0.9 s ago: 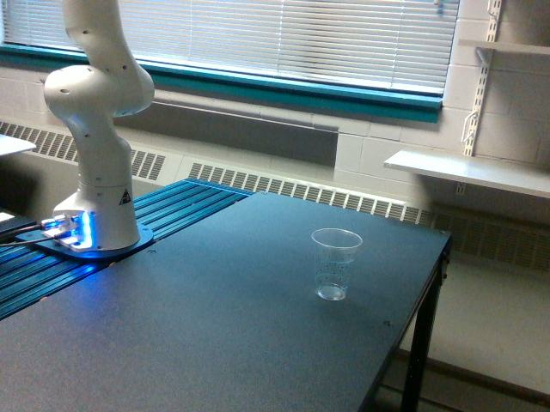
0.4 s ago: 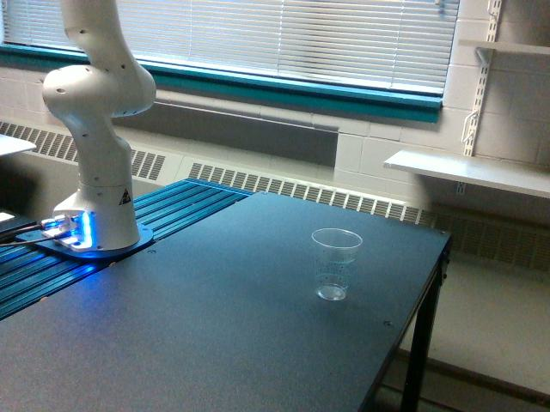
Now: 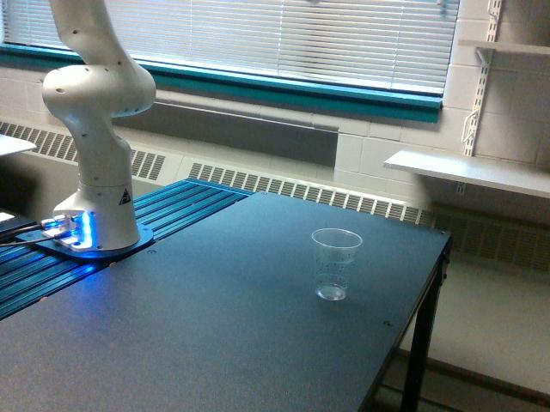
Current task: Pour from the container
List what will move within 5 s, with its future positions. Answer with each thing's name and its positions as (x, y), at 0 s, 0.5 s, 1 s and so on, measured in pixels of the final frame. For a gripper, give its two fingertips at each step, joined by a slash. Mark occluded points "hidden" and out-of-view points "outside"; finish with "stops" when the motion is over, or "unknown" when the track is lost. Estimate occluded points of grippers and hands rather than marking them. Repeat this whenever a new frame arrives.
clear plastic pouring cup: hidden (331, 29) (322, 73) (316, 111) (312, 146) (310, 165) (304, 180) (301, 191) (301, 190) (304, 185) (309, 182)
red and white candies: hidden (314, 48) (304, 89) (298, 125) (295, 157) (294, 175) (289, 188) (287, 197) (288, 195) (291, 191) (298, 188)
gripper: outside (325, 37)/(327, 38) (314, 85)/(316, 84) (306, 122)/(309, 122) (303, 154)/(306, 154) (303, 169)/(305, 168) (294, 184)/(297, 183) (292, 192)/(295, 192) (293, 191)/(296, 190) (293, 185)/(296, 185) (301, 181)/(304, 180)

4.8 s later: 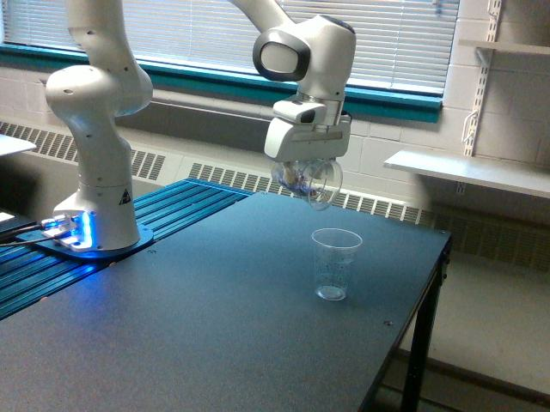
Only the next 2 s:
red and white candies: (297, 185) (300, 191) (307, 198) (327, 238) (342, 289)

